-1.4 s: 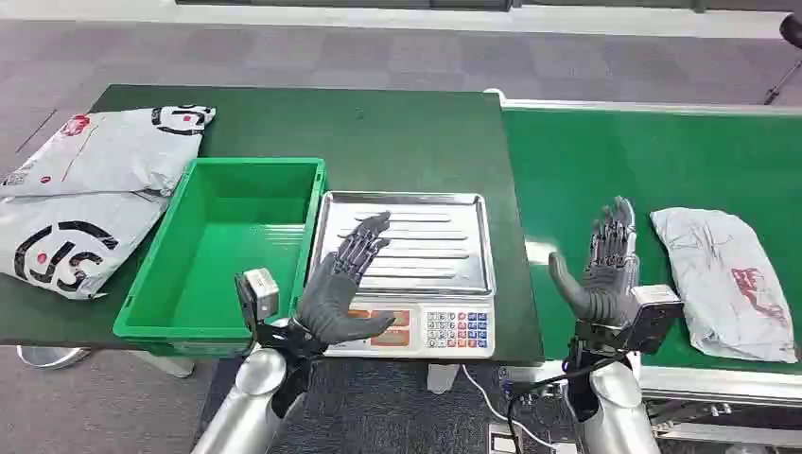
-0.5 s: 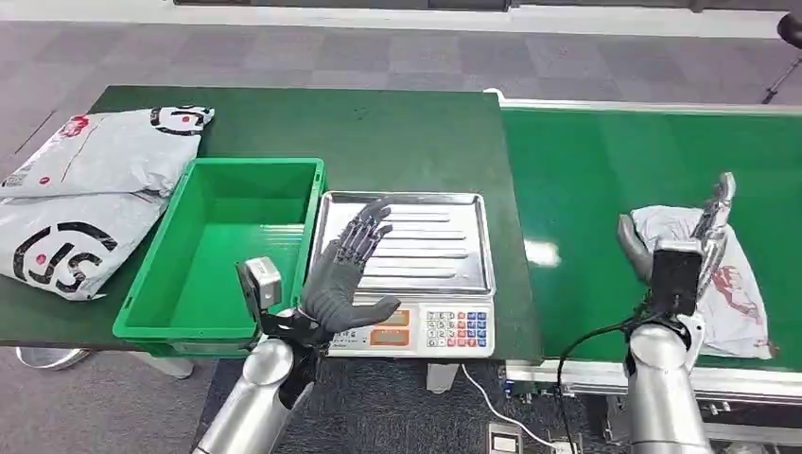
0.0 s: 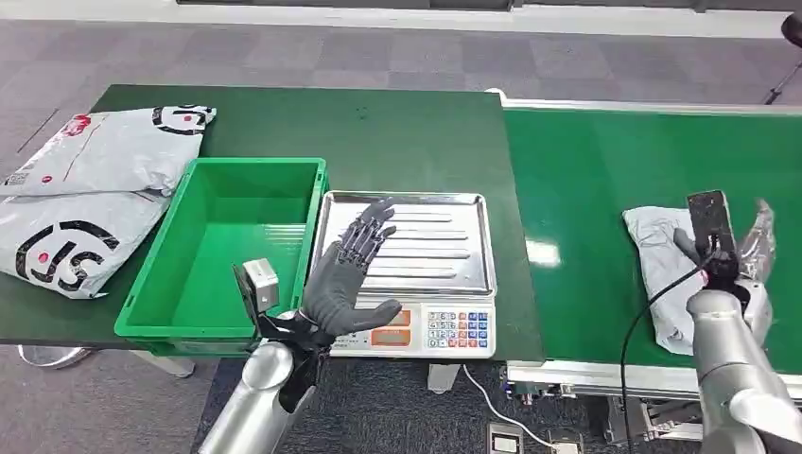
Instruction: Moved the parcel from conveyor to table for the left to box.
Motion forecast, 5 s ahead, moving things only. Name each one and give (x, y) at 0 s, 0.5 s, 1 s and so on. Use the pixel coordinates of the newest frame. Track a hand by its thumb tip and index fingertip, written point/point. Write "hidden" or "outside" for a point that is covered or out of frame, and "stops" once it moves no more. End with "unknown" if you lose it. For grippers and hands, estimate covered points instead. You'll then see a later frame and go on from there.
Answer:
small grey parcel with red print: (690, 281) (681, 279) (671, 277) (659, 275) (644, 274) (637, 261) (637, 241) (608, 219) (535, 192) (463, 166) (429, 210)
left robot hand: (401, 305)/(391, 199) (403, 307)/(394, 203) (405, 309)/(398, 206) (405, 309)/(398, 208) (403, 309)/(395, 207) (399, 309)/(389, 207) (393, 309)/(381, 208) (387, 305)/(372, 205) (380, 292)/(363, 197) (372, 279)/(354, 190) (369, 276)/(350, 189)
right robot hand: (677, 231)/(762, 201) (668, 266)/(735, 239) (659, 302)/(709, 278) (652, 322)/(689, 300) (648, 320)/(680, 297) (645, 307)/(674, 280) (641, 288)/(669, 254) (619, 263)/(642, 227) (570, 232)/(580, 200) (520, 201)/(519, 172) (479, 228)/(470, 201)

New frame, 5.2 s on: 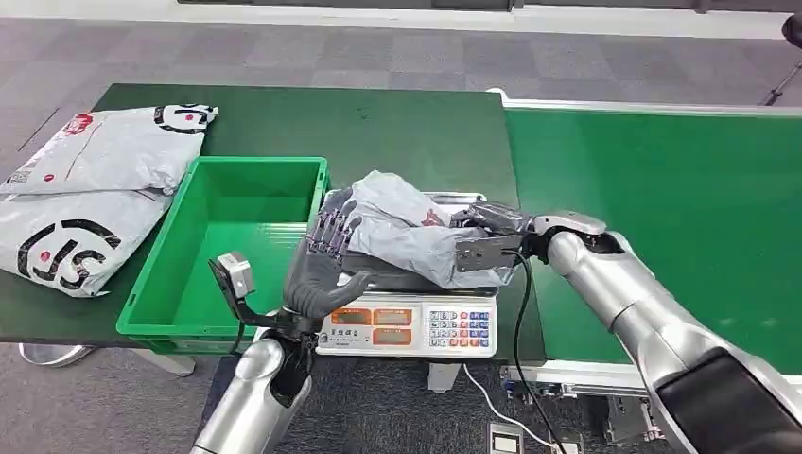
small grey parcel with red print: (420, 235) (418, 239) (417, 241) (415, 240) (414, 237) (413, 237) (412, 240) (411, 240) (409, 240) (408, 242) (402, 250)
large grey parcel with red print: hidden hidden hidden hidden hidden hidden hidden (797, 254) (793, 260) (790, 267) (786, 274)
left robot hand: (368, 276)/(350, 189) (367, 277)/(348, 191) (366, 277)/(347, 192) (366, 277)/(347, 193) (364, 280)/(346, 195) (365, 278)/(346, 191) (376, 268)/(351, 179) (409, 265)/(391, 179) (441, 285)/(450, 208) (442, 297)/(452, 237) (436, 291)/(443, 248)
right robot hand: (464, 245)/(452, 218) (459, 247)/(445, 224) (455, 248)/(436, 226) (451, 247)/(424, 222) (457, 240)/(440, 184) (466, 230)/(471, 142) (489, 223)/(542, 117) (519, 240)/(610, 132) (530, 260)/(625, 152) stops

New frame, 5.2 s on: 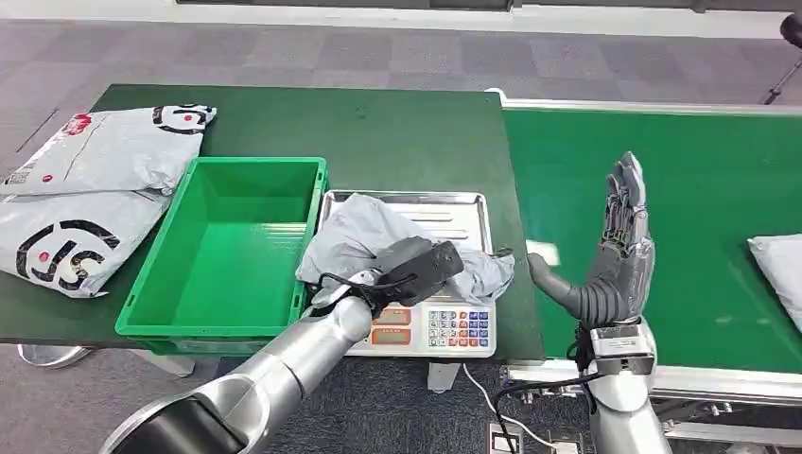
small grey parcel with red print: (399, 255) (392, 210) (388, 179) (291, 158) (271, 161) (223, 193) (208, 216) (211, 225) (208, 223) (202, 225) (207, 233)
large grey parcel with red print: (784, 277) (781, 283) (777, 290) (773, 296) (768, 302) (764, 308) (758, 311) (750, 312) (742, 312) (732, 312) (723, 311)
left robot hand: (432, 288)/(439, 251) (423, 236)/(417, 193) (421, 223)/(420, 174) (353, 155)/(343, 118) (338, 153)/(327, 118) (291, 192)/(281, 166) (273, 220)/(265, 198) (286, 229)/(281, 203) (289, 214)/(276, 177) (287, 184)/(255, 142) (302, 178)/(263, 116)
right robot hand: (530, 255)/(629, 152) (531, 259)/(630, 158) (534, 261)/(633, 159) (540, 266)/(644, 163) (535, 266)/(640, 161) (526, 246)/(625, 137) (517, 238)/(609, 128) (512, 238)/(599, 127) (511, 236)/(596, 127) (512, 238)/(599, 131) (518, 251)/(607, 145)

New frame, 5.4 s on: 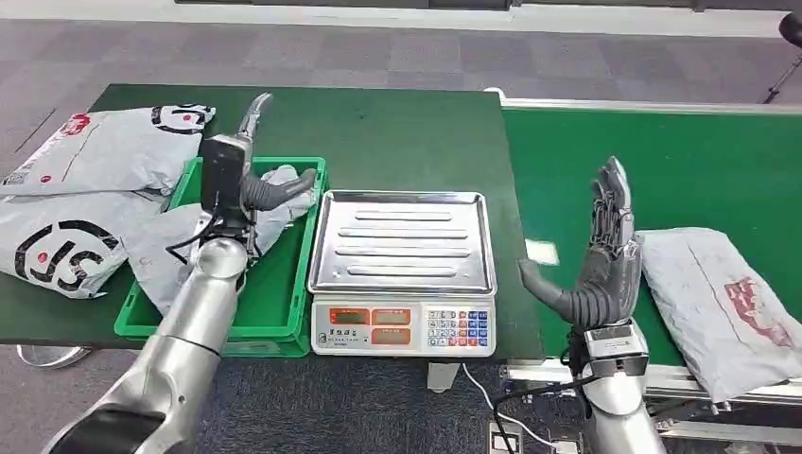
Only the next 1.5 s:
large grey parcel with red print: (716, 310) (706, 309) (696, 309) (688, 306)
left robot hand: (313, 173)/(269, 95) (351, 210)/(309, 119) (382, 264)/(362, 161) (388, 283)/(375, 176)
right robot hand: (523, 262)/(613, 157) (529, 249)/(621, 150) (599, 255)/(669, 181) (640, 295)/(699, 255)

